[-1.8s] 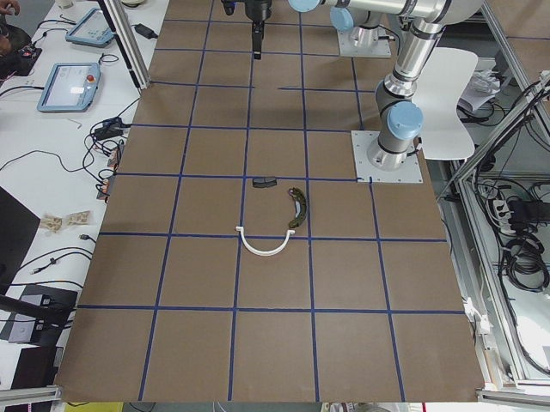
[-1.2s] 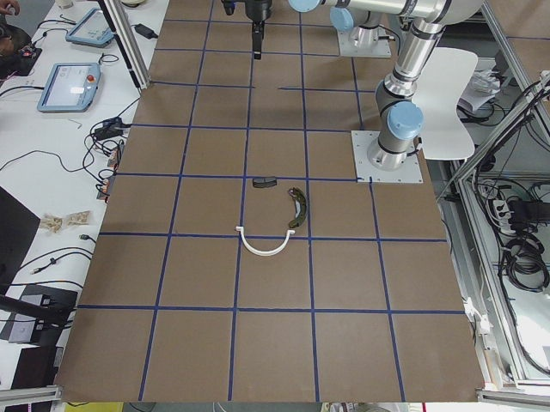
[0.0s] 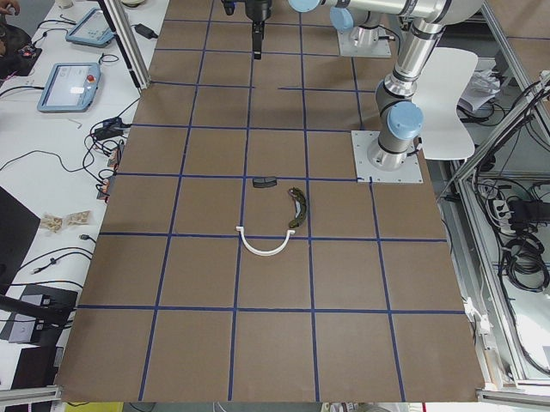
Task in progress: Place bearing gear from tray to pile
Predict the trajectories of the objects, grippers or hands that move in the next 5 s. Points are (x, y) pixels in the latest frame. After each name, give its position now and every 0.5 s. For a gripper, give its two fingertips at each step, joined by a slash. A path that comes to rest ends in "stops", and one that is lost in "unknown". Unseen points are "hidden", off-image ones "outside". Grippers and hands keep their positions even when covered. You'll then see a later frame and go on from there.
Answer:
robot's left gripper: (258, 59)/(259, 41) (258, 59)/(259, 41) (258, 59)/(259, 41) (258, 59)/(259, 41) (258, 59)/(259, 41) (258, 59)/(259, 41) (249, 63)/(248, 44) (242, 67)/(240, 51) (239, 80)/(237, 66) (242, 88)/(241, 74) (241, 88)/(241, 76)
robot's right gripper: outside outside (259, 10)/(258, 7) (251, 47)/(252, 45) (250, 74)/(251, 71) (245, 63)/(249, 54) (253, 13)/(253, 3) outside outside outside outside

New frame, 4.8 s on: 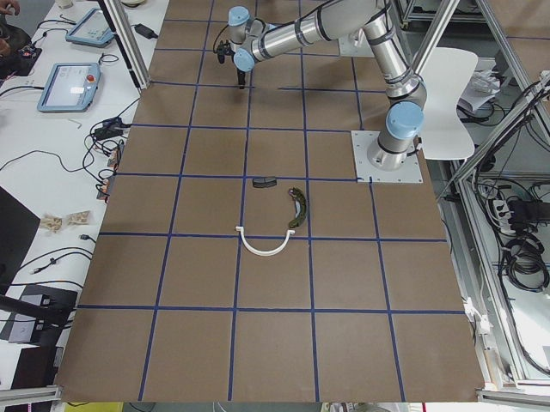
small black bearing gear: (243, 82) (242, 82) (240, 82) (234, 95) (234, 119) (245, 155) (255, 191) (259, 196) stops
small black bearing gear: hidden hidden hidden hidden hidden hidden (249, 63) (249, 81) (248, 94) stops
robot's left gripper: (242, 88)/(241, 75) (241, 88)/(241, 78) (240, 85)/(240, 81) (229, 94)/(230, 90) (233, 121)/(234, 117) (243, 163)/(244, 158) (255, 194)/(256, 189) (256, 196)/(258, 187) (242, 171)/(248, 150) (238, 126)/(241, 109) (240, 98)/(240, 82)
robot's right gripper: outside outside outside outside outside (255, 25)/(256, 22) (250, 63)/(253, 61) (248, 89)/(252, 86) (245, 60)/(252, 49) (260, 3)/outside outside

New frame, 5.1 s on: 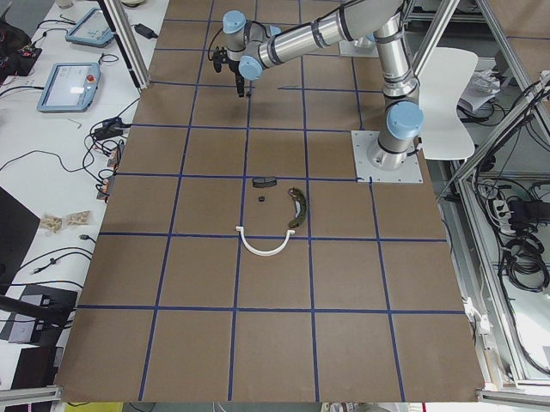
small black bearing gear: (248, 94) (248, 94) (248, 94) (246, 98) (237, 113) (235, 151) (237, 192) (245, 199) (253, 206) (256, 207) (257, 207)
robot's left gripper: (241, 96)/(240, 81) (247, 97)/(244, 83) (248, 98)/(246, 88) (247, 96)/(247, 92) (238, 106)/(238, 103) (232, 161)/(233, 156) (239, 202)/(240, 197) (253, 212)/(254, 206) (255, 210)/(256, 204) (256, 209)/(258, 198) (248, 185)/(251, 163)

